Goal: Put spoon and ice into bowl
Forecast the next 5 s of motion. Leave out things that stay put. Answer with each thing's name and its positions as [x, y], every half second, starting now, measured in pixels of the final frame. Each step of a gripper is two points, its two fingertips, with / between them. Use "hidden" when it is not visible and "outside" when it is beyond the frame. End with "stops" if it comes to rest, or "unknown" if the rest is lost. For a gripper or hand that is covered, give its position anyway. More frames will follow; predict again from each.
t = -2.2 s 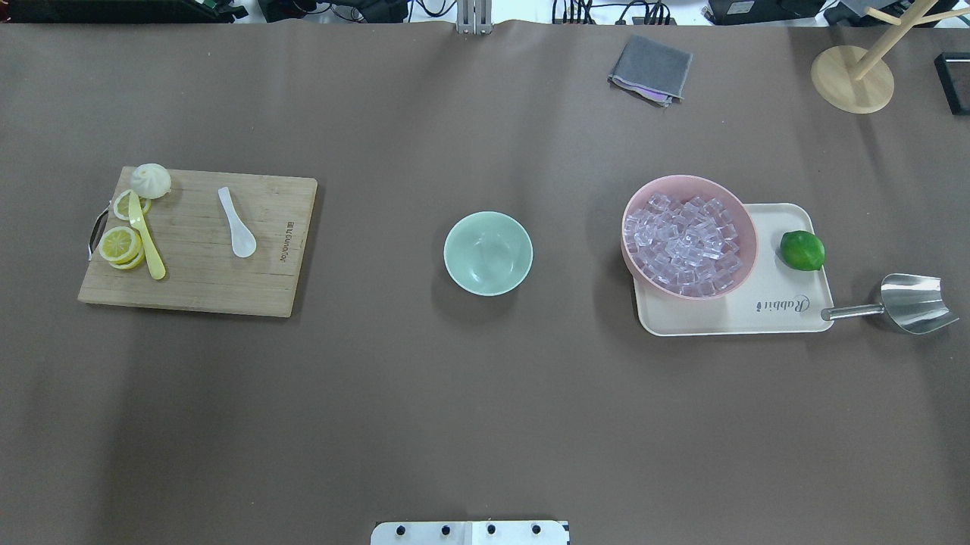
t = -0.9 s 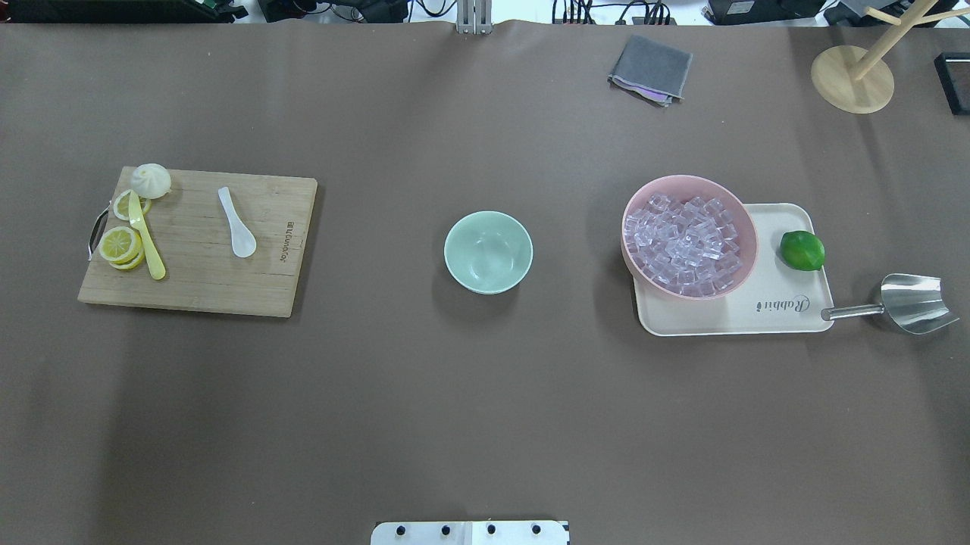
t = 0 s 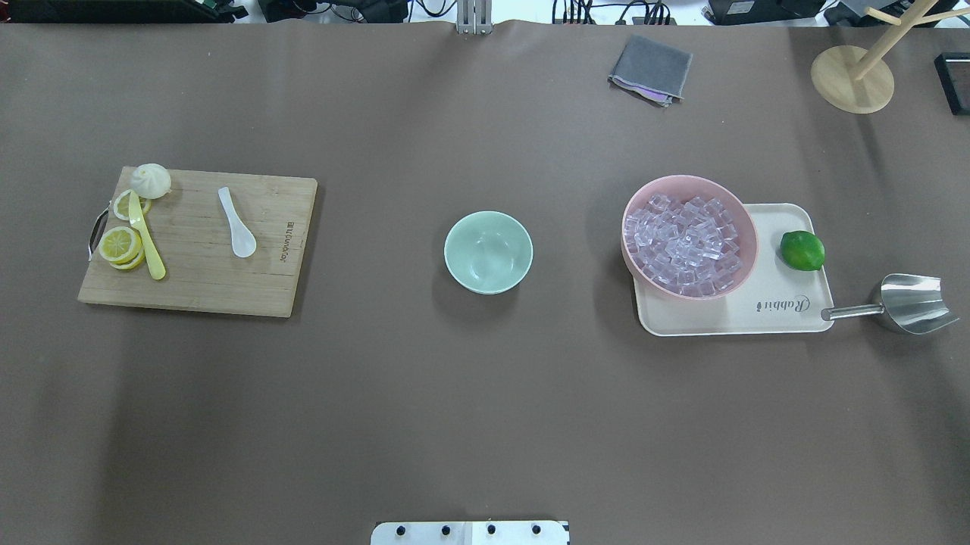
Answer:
clear ice cube: [700, 238] [700, 238] [700, 238] [700, 238] [700, 238] [702, 232] [704, 226] [706, 220] [620, 224] [533, 229] [496, 236]
robot's left gripper: outside outside outside outside outside outside outside outside outside [14, 172]/[59, 164] [155, 201]/[201, 189]
robot's right gripper: outside [813, 190]/[864, 200] [695, 201]/[740, 210] [683, 230]/[717, 230] [692, 234]/[725, 231] [694, 230]/[726, 224] [697, 227]/[718, 223] [698, 213]/[714, 211] [624, 193]/[641, 193] [524, 220]/[541, 222] [495, 224]/[511, 226]

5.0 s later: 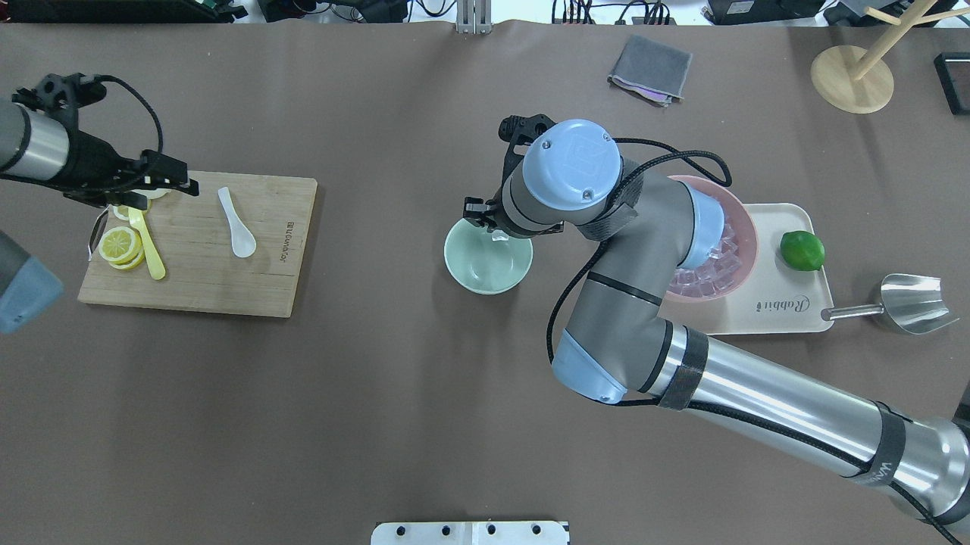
white ceramic spoon: [238, 226] [238, 226] [238, 226] [238, 226] [238, 226] [245, 222] [264, 211] [320, 180] [462, 217] [476, 249] [477, 244]
clear ice cube: [497, 235] [473, 275] [492, 267] [496, 265] [496, 265] [496, 265] [496, 265] [496, 265] [496, 265] [501, 258] [500, 257]
robot's left gripper: [151, 200]/[198, 188] [207, 207]/[243, 197] [213, 208]/[241, 201] [216, 213]/[243, 206] [223, 219]/[247, 213] [235, 216]/[244, 214] [256, 205]/[257, 205] [339, 168]/[341, 168] [454, 198]/[455, 198] [458, 217]/[494, 212] [351, 165]/[404, 168]
robot's right gripper: [495, 224]/[512, 226] [484, 203]/[520, 209] [566, 168]/[626, 181] [627, 153]/[686, 165] [702, 156]/[760, 164] [780, 155]/[838, 158] [833, 150]/[889, 152] [887, 151]/[943, 152] [956, 163]/outside outside outside

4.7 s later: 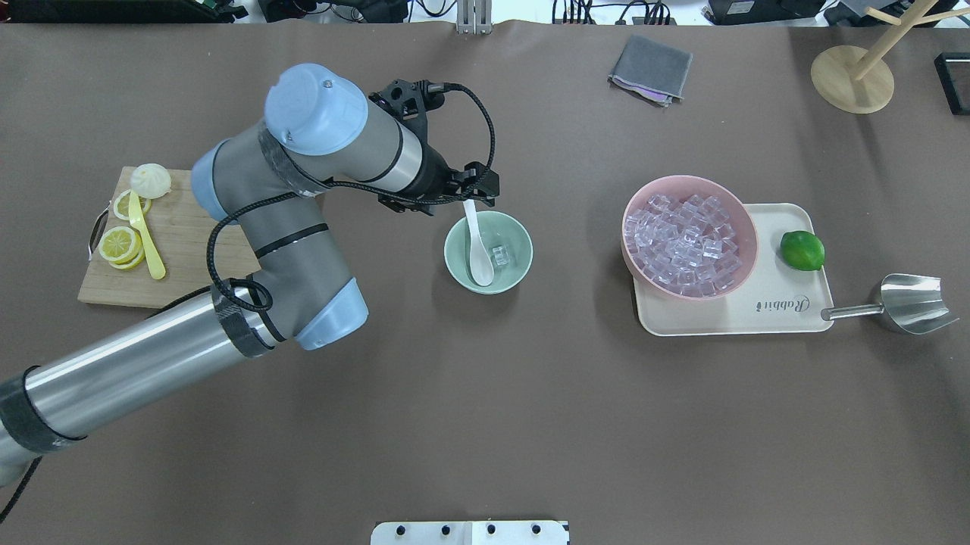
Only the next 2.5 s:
robot's left gripper: [432, 205]/[481, 198] [266, 135]/[320, 147] [11, 126]/[62, 153] outside outside outside

